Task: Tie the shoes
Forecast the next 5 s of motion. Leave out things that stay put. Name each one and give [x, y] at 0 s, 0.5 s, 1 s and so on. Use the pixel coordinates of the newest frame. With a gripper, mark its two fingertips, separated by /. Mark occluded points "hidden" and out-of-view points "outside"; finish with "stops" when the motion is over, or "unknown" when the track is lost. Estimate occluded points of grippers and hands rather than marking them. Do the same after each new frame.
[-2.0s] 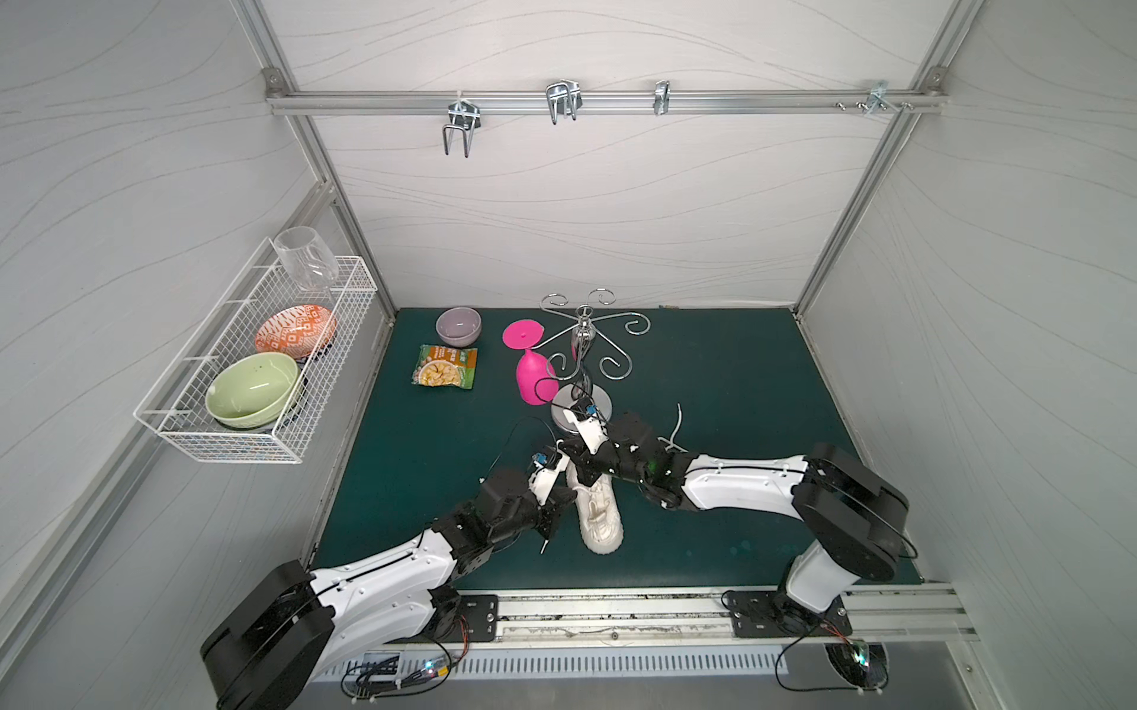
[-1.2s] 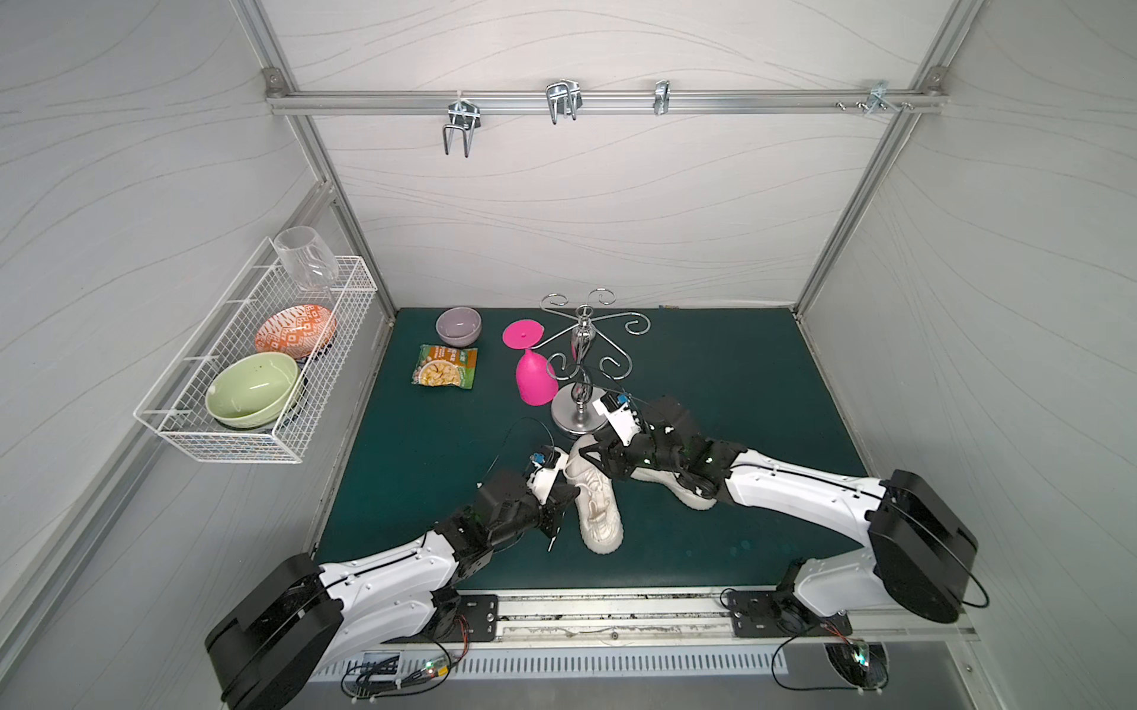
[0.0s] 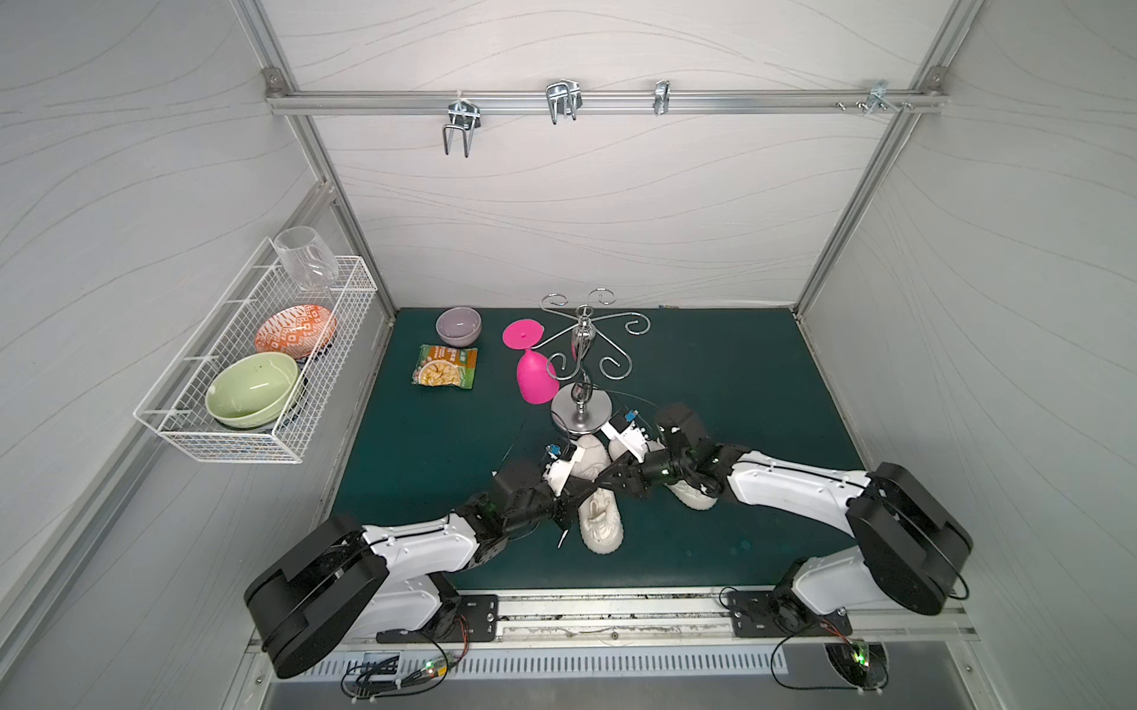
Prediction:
white shoelace: [588, 497] [588, 497] [583, 492] [581, 488] [579, 487] [577, 488] [596, 492] [613, 493] [613, 507] stops
left gripper: [597, 485]/[595, 490] [597, 485]/[595, 490] [576, 476]/[574, 485] [564, 465]/[561, 476] [563, 466]/[561, 478] [550, 478]/[546, 491] [590, 504]/[589, 510] [622, 504]/[622, 513] [617, 511]/[615, 519] [596, 485]/[594, 490] [602, 481]/[600, 486]

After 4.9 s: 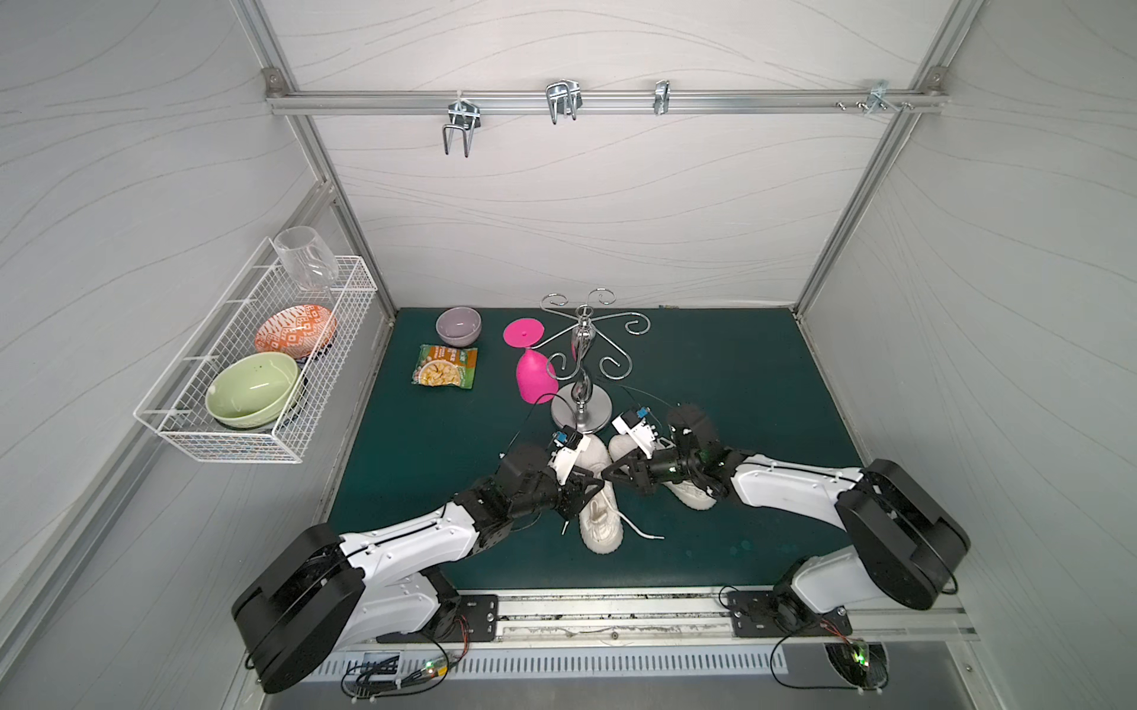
right gripper: [600, 472]/[602, 477] [602, 471]/[604, 476] [602, 473]/[604, 478] [601, 475]/[602, 481] [602, 474]/[604, 479] [602, 472]/[604, 478] [607, 468]/[609, 474] [609, 504]/[612, 511] [612, 509]/[616, 516] [620, 501]/[624, 508] [629, 493]/[633, 501]

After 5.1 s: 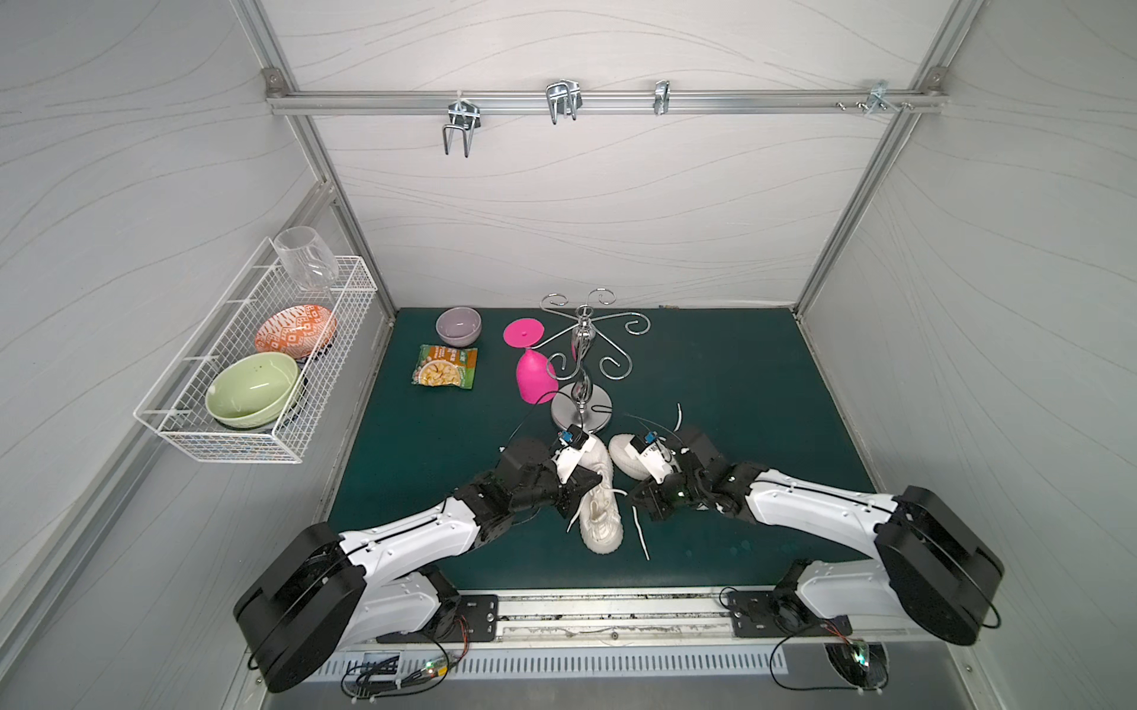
left gripper: [602, 476]/[600, 481] [595, 489]/[593, 494] [593, 494]/[591, 499] [592, 496]/[590, 501] [592, 498]/[590, 503] [591, 500]/[589, 506] [590, 504]/[588, 509] [590, 508]/[588, 513] [579, 495]/[577, 504] [590, 488]/[590, 495] [593, 485]/[593, 492]
right gripper: [629, 493]/[633, 501] [627, 481]/[630, 488] [625, 484]/[629, 491] [622, 489]/[626, 496] [616, 482]/[620, 489] [609, 480]/[613, 487] [600, 486]/[604, 492] stops

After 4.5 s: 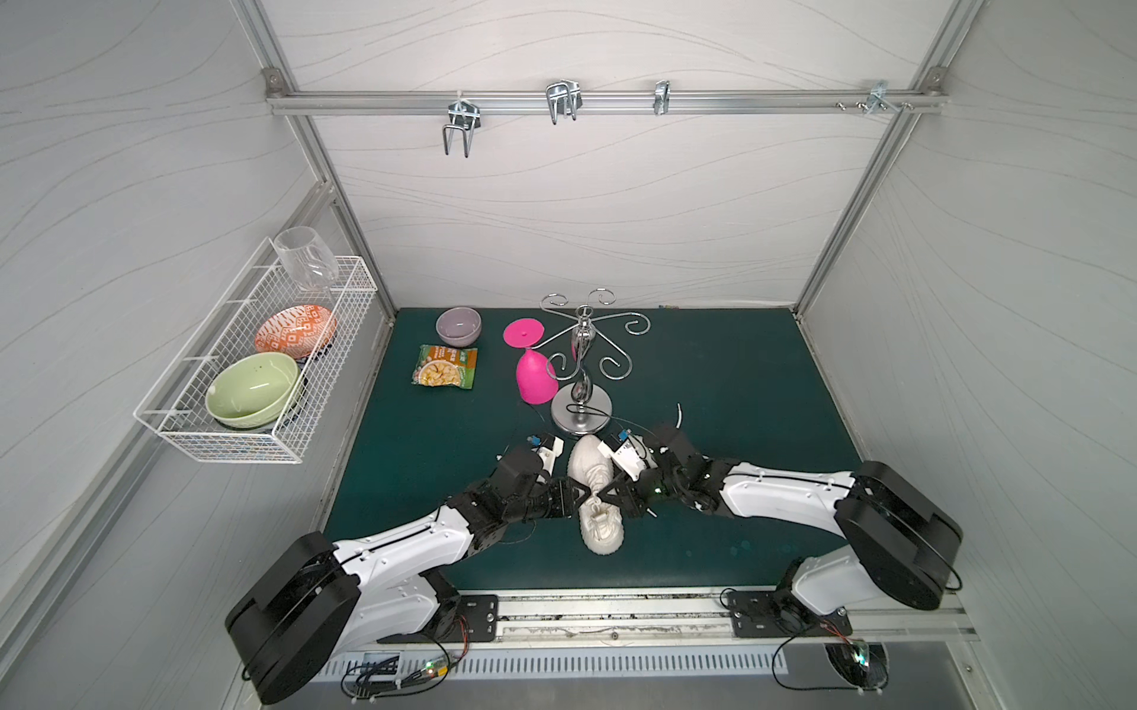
left gripper: [590, 488]/[590, 495] [593, 485]/[593, 492] [596, 482]/[596, 489] [597, 480]/[597, 488] [597, 479]/[597, 487] [597, 492]/[597, 499] [598, 515]/[597, 524] [606, 521]/[603, 529] [600, 511]/[597, 518] [593, 502]/[592, 509] [594, 503]/[592, 510]

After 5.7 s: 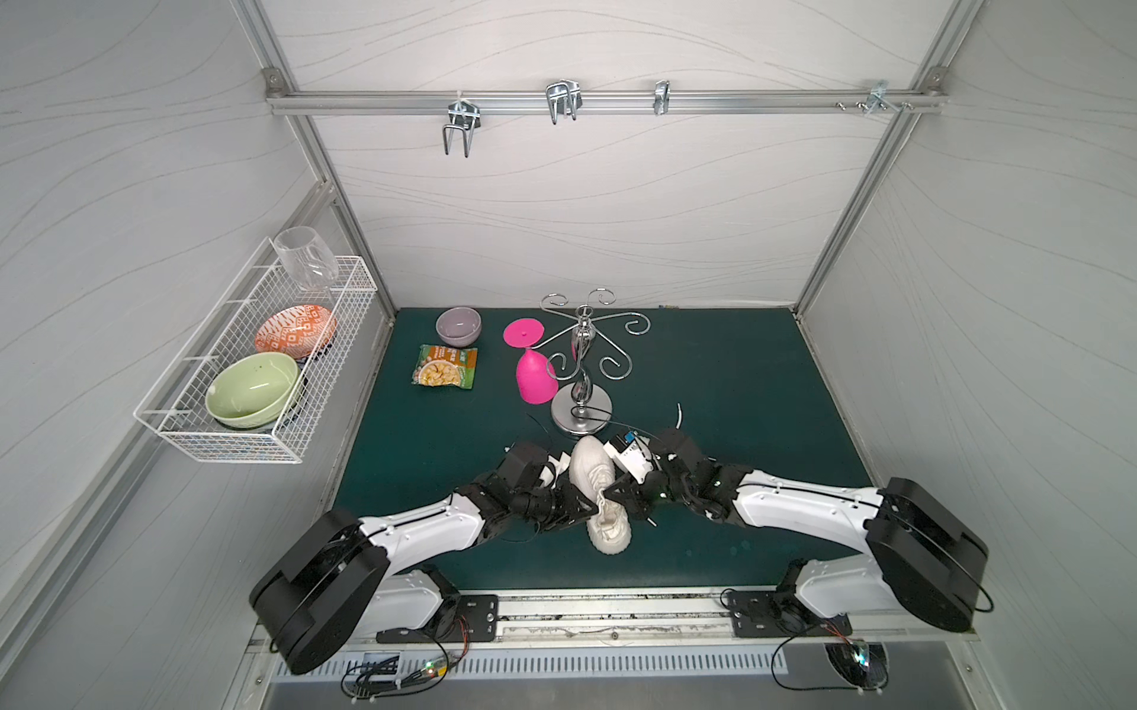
left gripper: [597, 508]/[593, 515] [592, 493]/[590, 499] [600, 491]/[598, 496] stops

